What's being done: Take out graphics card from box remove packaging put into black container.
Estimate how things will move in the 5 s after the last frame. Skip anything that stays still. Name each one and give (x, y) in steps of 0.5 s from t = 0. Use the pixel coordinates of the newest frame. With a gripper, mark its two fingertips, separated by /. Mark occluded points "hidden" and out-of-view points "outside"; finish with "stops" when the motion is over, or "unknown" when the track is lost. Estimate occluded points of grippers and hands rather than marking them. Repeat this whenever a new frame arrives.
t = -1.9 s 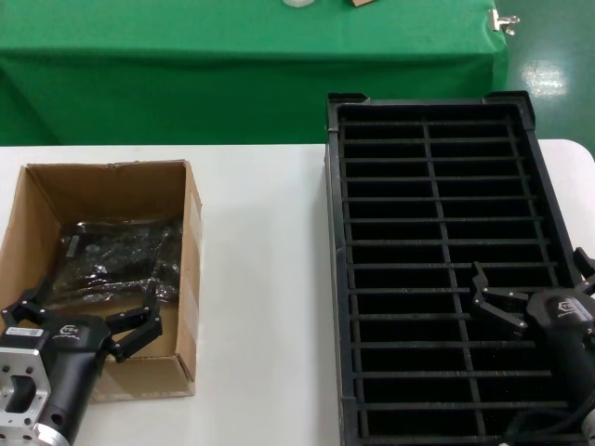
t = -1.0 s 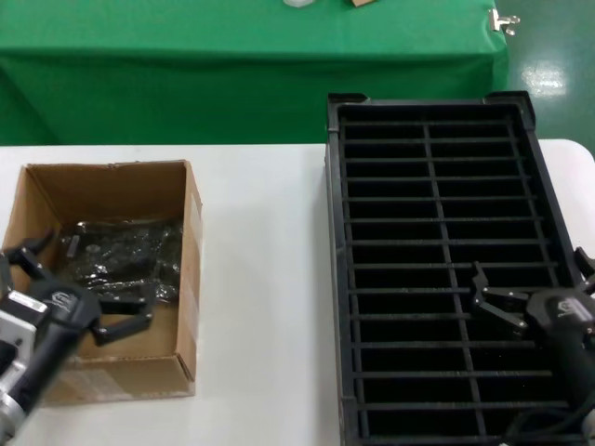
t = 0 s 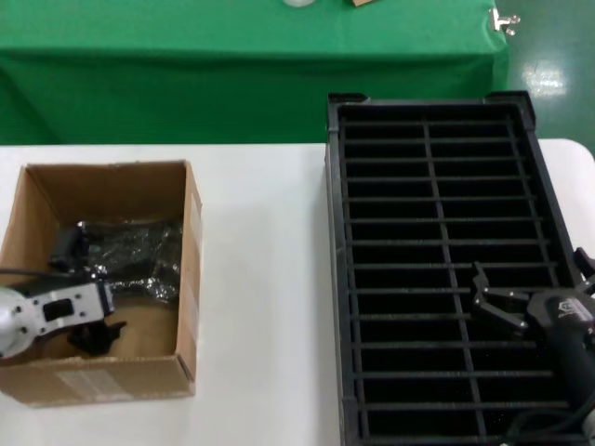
graphics card: (112, 260) (112, 260) (113, 256) (115, 250) (113, 247) (98, 238) (104, 228) (129, 222) (155, 215) (165, 213) (165, 213)
translucent grey antistatic bag: (117, 262) (117, 262) (118, 256) (120, 249) (119, 245) (107, 232) (115, 221) (140, 216) (164, 211) (174, 209) (174, 209)
left gripper: (82, 228)/(125, 323) (105, 221)/(127, 306) (116, 218)/(127, 286) (117, 226)/(123, 262) (107, 236)/(111, 250) (84, 223)/(88, 231) (90, 207)/(95, 213) (119, 197)/(124, 203) (148, 188)/(153, 194) (160, 184)/(165, 190) (160, 184)/(165, 190)
right gripper: (476, 263)/(578, 249) (476, 263)/(578, 249) (476, 263)/(578, 249) (476, 263)/(578, 249) (476, 263)/(578, 249) (476, 263)/(578, 249) (465, 261)/(567, 243) (446, 258)/(547, 232) (428, 254)/(527, 222) (358, 269)/(444, 215) (297, 275)/(357, 213)

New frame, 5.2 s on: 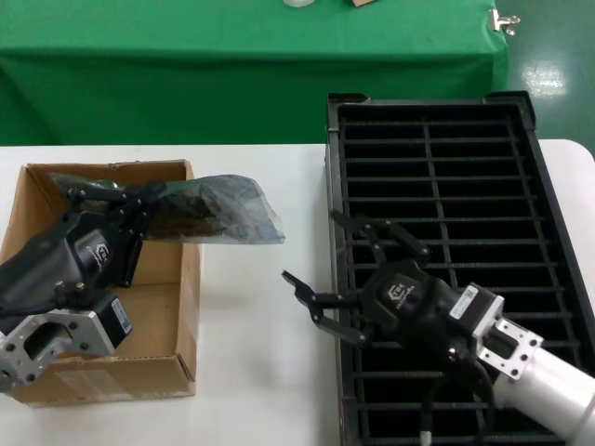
right gripper: (284, 272)/(333, 213) (270, 261)/(303, 221) (257, 250)/(274, 230) (251, 237)/(255, 232) (273, 215)/(277, 209) (271, 208)/(274, 204) (252, 222)/(254, 216) (236, 225)/(238, 220) (237, 223)/(238, 218) (234, 219)/(235, 213) (229, 226)/(228, 213)

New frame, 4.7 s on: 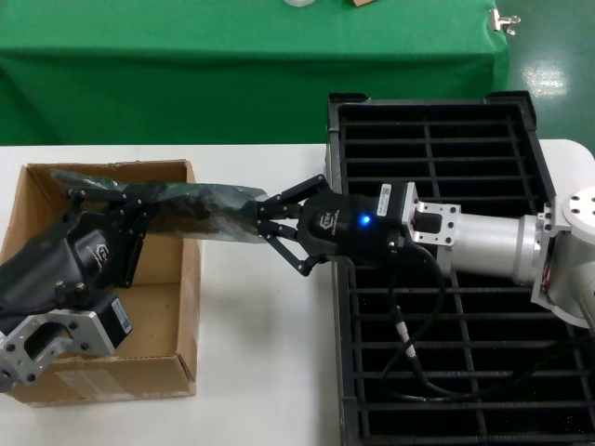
graphics card: (166, 210) (165, 211) (165, 210) (166, 209) (202, 192) (274, 189) (352, 225) (428, 274) (437, 305) (436, 315) (430, 315)
translucent grey antistatic bag: (170, 207) (167, 209) (167, 209) (167, 208) (175, 192) (172, 183) stops
right gripper: (232, 216)/(233, 211) (226, 232)/(225, 215) (223, 232)/(222, 209) (222, 232)/(221, 206) (235, 202)/(238, 186) (290, 190)/(293, 181) (367, 225)/(368, 215) (443, 273)/(443, 261) (448, 300)/(446, 290) (448, 308)/(445, 298) (444, 306)/(441, 296)

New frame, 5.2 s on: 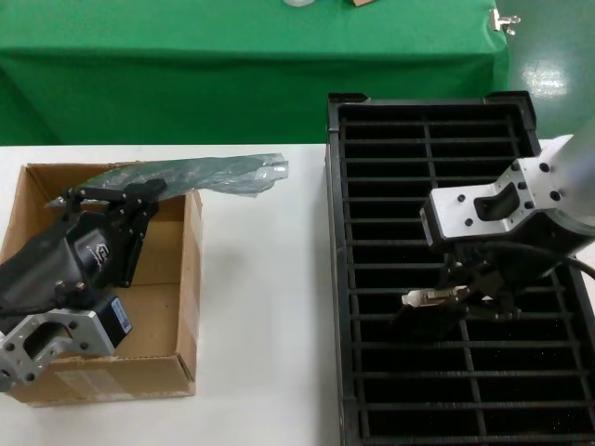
graphics card: (428, 315) (421, 318) (415, 319) (414, 320) (396, 323) (393, 323) (393, 323) (394, 325) (397, 329) (410, 329) (426, 321)
black slotted container: (456, 279) (456, 279) (456, 279) (458, 277) (458, 277) (458, 277) (458, 277) (459, 277) (460, 277) (466, 276) (469, 275)
right gripper: (442, 306)/(439, 295) (434, 306)/(430, 295) (422, 306)/(418, 295) (425, 312)/(420, 295) (430, 331)/(419, 283) (418, 344)/(413, 285) (403, 340)/(398, 286) (398, 333)/(393, 293) (405, 322)/(401, 307) (424, 316)/(420, 307) (446, 305)/(443, 295)

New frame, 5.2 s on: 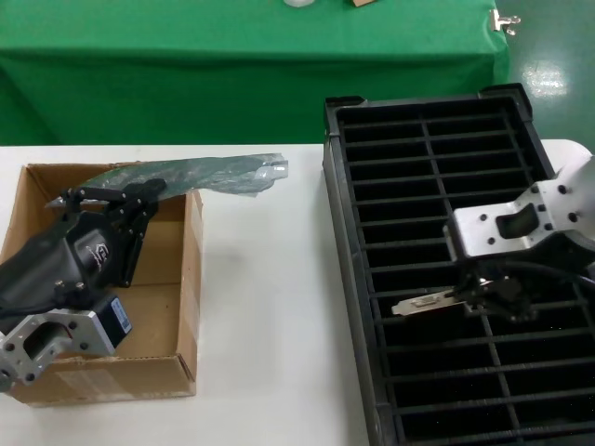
graphics card: (431, 317) (450, 317) (442, 317) (434, 318) (429, 323) (425, 329) stops
translucent grey antistatic bag: (172, 181) (172, 181) (172, 181) (172, 181) (172, 181) (172, 181) (196, 184) (235, 188) (236, 209) (268, 239) (294, 263)
left gripper: (162, 180)/(166, 186) (162, 180)/(166, 186) (162, 180)/(166, 186) (162, 180)/(166, 186) (162, 180)/(166, 186) (162, 180)/(166, 186) (182, 183)/(186, 189) (215, 189)/(219, 193) (216, 182)/(226, 200) (195, 172)/(236, 218) (170, 166)/(241, 234)
right gripper: (453, 300)/(450, 291) (478, 304)/(475, 295) (471, 301)/(469, 292) (464, 298)/(462, 289) (446, 279)/(445, 271) (424, 257)/(425, 248) (408, 246)/(413, 226) (396, 242)/(408, 203) (395, 268)/(426, 185) (395, 258)/(451, 171) (398, 248)/(478, 162)

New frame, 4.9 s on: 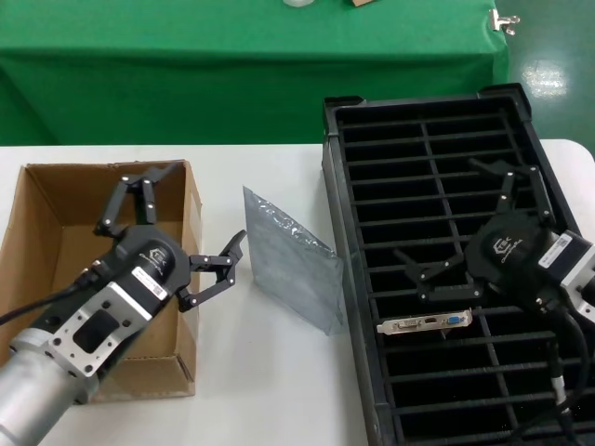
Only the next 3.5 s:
left gripper: (178, 164)/(244, 232) (135, 181)/(227, 241) (93, 214)/(199, 252) (61, 254)/(169, 268) (51, 270)/(158, 277) (47, 276)/(153, 281) stops
right gripper: (394, 251)/(470, 161) (417, 240)/(507, 172) (448, 245)/(546, 198) (478, 258)/(580, 237) (489, 267)/(591, 256) (493, 270)/(593, 263) stops

